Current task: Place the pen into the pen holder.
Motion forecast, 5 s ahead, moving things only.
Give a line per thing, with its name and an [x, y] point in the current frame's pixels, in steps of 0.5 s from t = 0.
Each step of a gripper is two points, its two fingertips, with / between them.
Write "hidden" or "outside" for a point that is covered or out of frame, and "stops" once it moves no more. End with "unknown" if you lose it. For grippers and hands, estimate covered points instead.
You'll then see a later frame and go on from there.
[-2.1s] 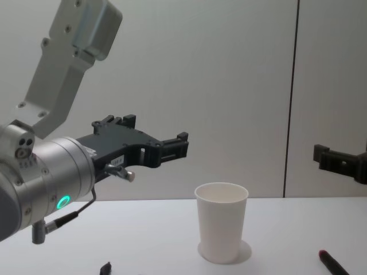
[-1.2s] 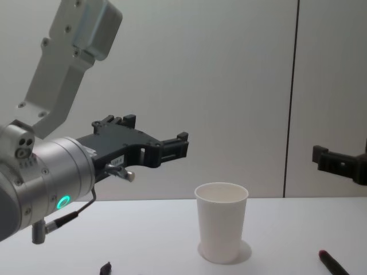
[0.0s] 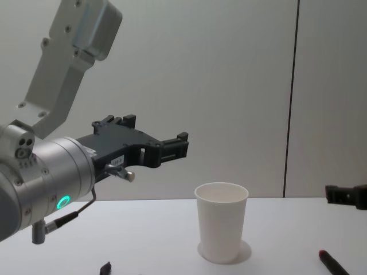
black marker with red ends: [336, 266] [336, 266] [336, 266] [336, 266] [336, 266] [336, 266] [336, 266] [336, 266] [335, 264] [334, 247] [323, 215]
right gripper: [330, 192]/[366, 189] [323, 212]/[366, 209] [320, 232]/[366, 229] [318, 242]/[366, 239] [315, 247]/[365, 243] [314, 252]/[365, 248] [319, 257]/[356, 254] [325, 263]/[343, 260] [323, 254]/[333, 252] [314, 227]/[324, 224] [303, 191]/[314, 188]

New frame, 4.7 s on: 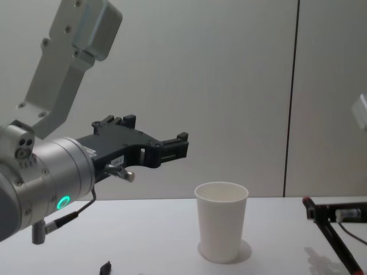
black marker with red ends: [333, 237] [317, 200] [294, 161] [264, 131] [240, 131] [231, 148] [225, 167] [220, 207] [218, 208] [216, 209] [214, 209]
right gripper: [310, 213]/[321, 210] [298, 176]/[309, 174] [279, 137]/[291, 134] [252, 107]/[264, 104] [229, 107]/[241, 104] [220, 115]/[234, 112] [214, 124]/[231, 121] [204, 132]/[239, 123] [220, 135]/[258, 127] [236, 137]/[277, 130] [256, 144]/[300, 137]

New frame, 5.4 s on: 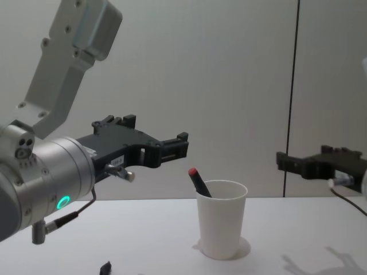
left gripper: [130, 120]/[183, 138] [130, 120]/[183, 138] [130, 121]/[183, 139] [125, 128]/[178, 145] [109, 156]/[162, 169] [94, 193]/[149, 202] [83, 231]/[140, 238] [74, 262]/[132, 268] [73, 267]/[131, 270] [72, 272]/[130, 273] [75, 274]/[123, 274]
right gripper: [281, 159]/[326, 151] [307, 180]/[353, 170] [318, 187]/[362, 177] [326, 192]/[366, 182] stops

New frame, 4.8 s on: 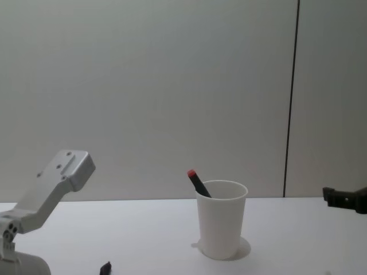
black and clear ballpoint pen: [106, 270] [112, 271] [119, 271] [113, 270] [94, 258] [90, 226] [115, 184] [150, 160] [183, 153] [208, 154] [227, 160]
left gripper: [72, 274]/[129, 274] [80, 274]/[115, 274] [88, 274]/[100, 274] [85, 274]/[93, 274] [79, 262]/[88, 263] [81, 226]/[91, 230] [104, 185]/[114, 189] [136, 161]/[147, 166] [169, 153]/[179, 160] [193, 154]/[202, 161] [211, 161]/[221, 169]

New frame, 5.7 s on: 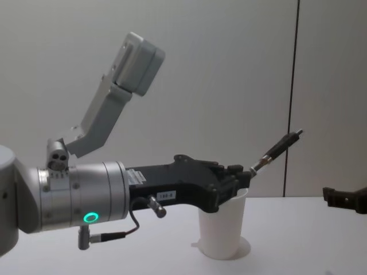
right gripper: [328, 194]/[366, 183] [334, 194]/[366, 185] [340, 194]/[366, 187] [341, 190]/[366, 188] [338, 183]/[366, 189] [332, 175]/[362, 188] [313, 167]/[336, 185] [294, 158]/[310, 182] [281, 152]/[296, 180] [276, 144]/[292, 175] [274, 139]/[288, 169]

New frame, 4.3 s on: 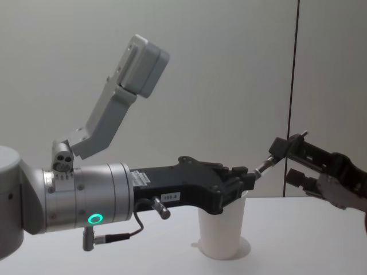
black and clear ballpoint pen: [259, 171] [259, 171] [259, 171] [259, 171] [259, 171] [262, 168] [272, 160] [283, 151] [285, 135] [273, 128] [258, 137]
left gripper: [242, 172]/[251, 181] [242, 172]/[251, 181] [242, 172]/[251, 181] [242, 172]/[251, 181] [242, 172]/[251, 181] [238, 170]/[258, 186] [234, 167]/[263, 190] [230, 164]/[267, 193] stops
right gripper: [276, 147]/[292, 177] [276, 139]/[291, 172] [270, 138]/[282, 166] [271, 146]/[278, 160] [271, 148]/[278, 158] [273, 146]/[279, 156] [281, 138]/[287, 147] [291, 129]/[296, 137] [291, 114]/[295, 120] [276, 107]/[281, 112] [259, 118]/[264, 121]

